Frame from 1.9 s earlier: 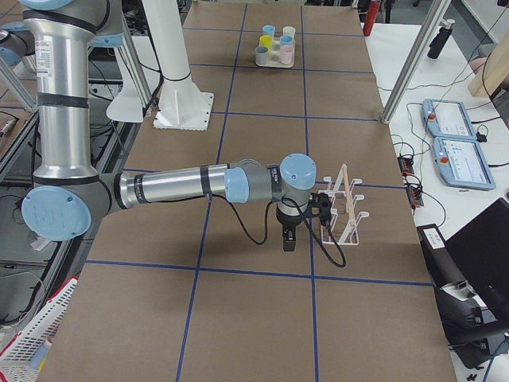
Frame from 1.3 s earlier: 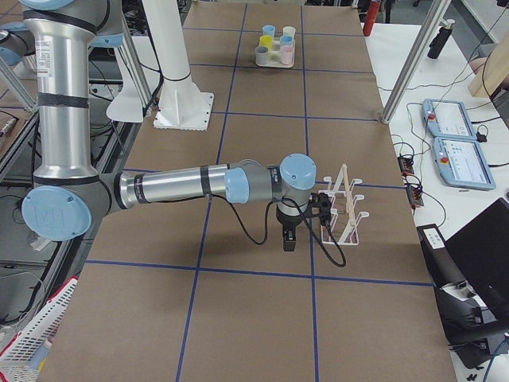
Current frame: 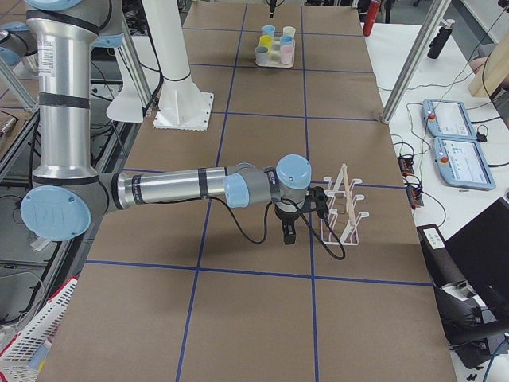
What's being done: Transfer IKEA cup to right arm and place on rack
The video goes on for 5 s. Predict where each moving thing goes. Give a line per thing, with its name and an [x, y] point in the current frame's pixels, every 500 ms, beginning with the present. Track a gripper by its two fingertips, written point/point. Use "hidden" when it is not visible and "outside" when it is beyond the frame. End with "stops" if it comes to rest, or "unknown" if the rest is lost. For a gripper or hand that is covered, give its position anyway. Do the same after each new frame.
light blue cup: [269, 32] [269, 32] [269, 32] [269, 31] [268, 30] [268, 30] [275, 21] [286, 18] [299, 18] [304, 23] [308, 27]
robot's left gripper: [272, 9]/[271, 15] [274, 16]/[271, 22] [274, 19]/[272, 25] [273, 22]/[271, 27] [270, 26]/[270, 28] [267, 26]/[267, 26] [273, 15]/[273, 15] [285, 5]/[286, 6] [296, 12]/[296, 12] [300, 19]/[300, 19] [303, 22]/[303, 22]
robot's right gripper: [283, 214]/[287, 240] [282, 214]/[286, 239] [281, 214]/[286, 239] [281, 214]/[285, 239] [280, 211]/[285, 236] [282, 203]/[288, 227] [286, 182]/[293, 204] [293, 150]/[300, 171] [301, 110]/[307, 130] [301, 79]/[303, 100] [298, 59]/[296, 82]

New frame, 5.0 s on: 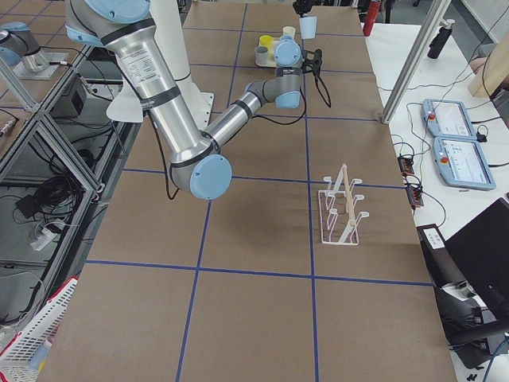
light blue cup: [308, 27] [307, 28] [307, 28] [304, 25] [301, 21] [299, 20] [297, 19] [295, 20] [293, 21] stops
robot's left gripper: [303, 22]/[303, 22] [304, 29]/[304, 29] [301, 28]/[301, 28] [296, 23]/[297, 23] [293, 18]/[294, 18] [292, 17]/[292, 17] [289, 16]/[289, 15] [285, 17]/[286, 17] stops
robot's right gripper: [298, 59]/[296, 81] [294, 47]/[290, 70] [295, 39]/[290, 61] [296, 31]/[291, 54] [298, 28]/[294, 50] [294, 19]/[291, 40] [294, 18]/[291, 38] [296, 17]/[293, 37] [296, 17]/[293, 35] stops

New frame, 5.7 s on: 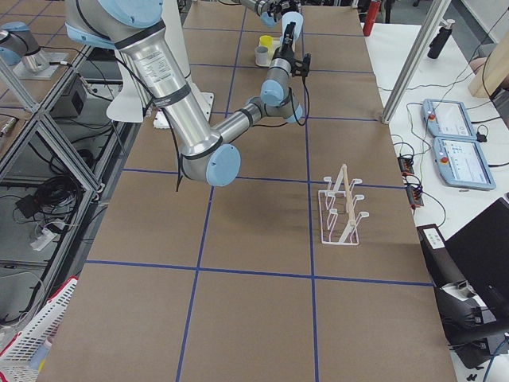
light blue cup: [292, 25] hidden hidden hidden hidden [336, 202] [333, 204] [327, 209] [323, 211] [327, 208] [330, 206]
robot's left gripper: [277, 18]/[297, 11] [282, 22]/[300, 12] [284, 27]/[301, 17] [286, 31]/[303, 21] [287, 33]/[304, 23] [287, 34]/[304, 25] [290, 35]/[306, 26] [296, 30]/[307, 21] [298, 27]/[306, 20] stops
robot's right gripper: [294, 23]/[292, 38] [303, 54]/[303, 70] [323, 82]/[324, 100] [330, 114]/[328, 134] [329, 147]/[326, 167] [333, 181]/[334, 201] [329, 194]/[334, 214] [319, 197]/[324, 215] [328, 198]/[333, 215] [333, 195]/[339, 212] [332, 195]/[338, 211]

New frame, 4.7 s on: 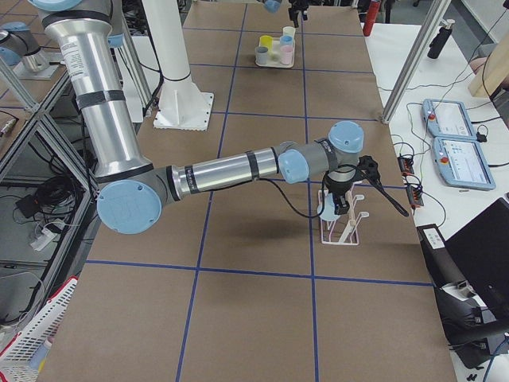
light blue cup: [328, 207] [330, 207] [330, 210] [328, 212] [330, 215] stops
robot's left gripper: [297, 26]/[305, 19] [296, 25]/[304, 19] [296, 25]/[304, 19] [296, 26]/[304, 20] [296, 25]/[302, 21] [293, 20]/[296, 19] [294, 11]/[295, 15] [291, 10]/[291, 17] [290, 13]/[291, 20] [288, 19]/[288, 26] [287, 23]/[287, 29]
robot's right gripper: [331, 196]/[337, 212] [335, 194]/[341, 211] [333, 199]/[339, 215] [330, 197]/[337, 216] [331, 192]/[339, 214] [328, 186]/[336, 209] [323, 184]/[331, 207] stops

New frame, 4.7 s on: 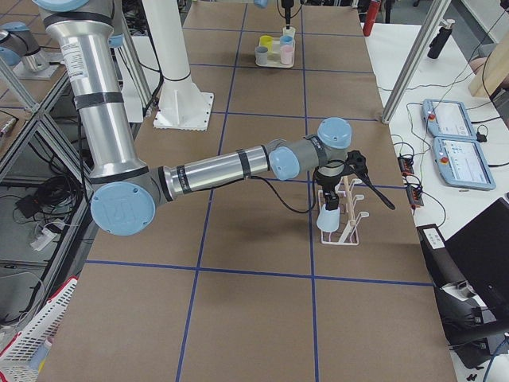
cream white cup: [289, 33] [289, 33] [288, 33] [288, 28] [293, 17] [299, 12] [301, 17] [298, 21] [287, 25] [277, 29] [271, 23]
robot's left gripper: [287, 21]/[287, 28] [286, 26]/[286, 30] [286, 30]/[286, 30] [288, 21]/[288, 21] [291, 11]/[291, 11] [296, 7]/[297, 7] [298, 13]/[298, 12] [295, 25]/[295, 24] [282, 33]/[283, 32] [273, 32]/[273, 31] [266, 27]/[266, 26]
robot's right gripper: [321, 185]/[328, 208] [316, 181]/[324, 203] [310, 177]/[317, 200] [310, 172]/[316, 195] [306, 160]/[312, 183] [300, 138]/[303, 160] [291, 115]/[292, 138] [286, 96]/[288, 119] [282, 69]/[283, 94] [272, 45]/[270, 69] [266, 28]/[264, 51]

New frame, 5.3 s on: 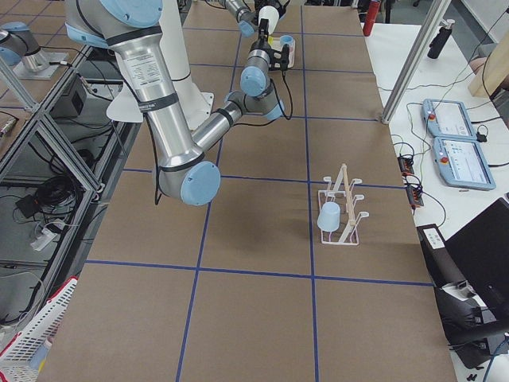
cream white cup: [268, 20] [266, 20] [265, 21] [266, 22] [265, 23] [265, 23] [266, 23] [266, 23] [273, 33] [286, 52] [295, 67]
robot's left gripper: [263, 23]/[263, 23] [258, 24]/[258, 23] [259, 25]/[259, 24] [261, 27]/[262, 27] [260, 27]/[261, 27] [259, 27]/[259, 27] [260, 28]/[260, 27] [258, 30]/[263, 25] [259, 30]/[273, 13] [275, 36]/[286, 19] [300, 24]/[309, 11]
robot's right gripper: [266, 22]/[265, 45] [268, 19]/[267, 42] [265, 18]/[264, 41] [264, 17]/[263, 40] [265, 17]/[264, 40] [265, 17]/[264, 39] [263, 20]/[262, 36] [263, 20]/[262, 36] [264, 20]/[263, 36] [275, 37]/[275, 54] [294, 69]/[296, 86]

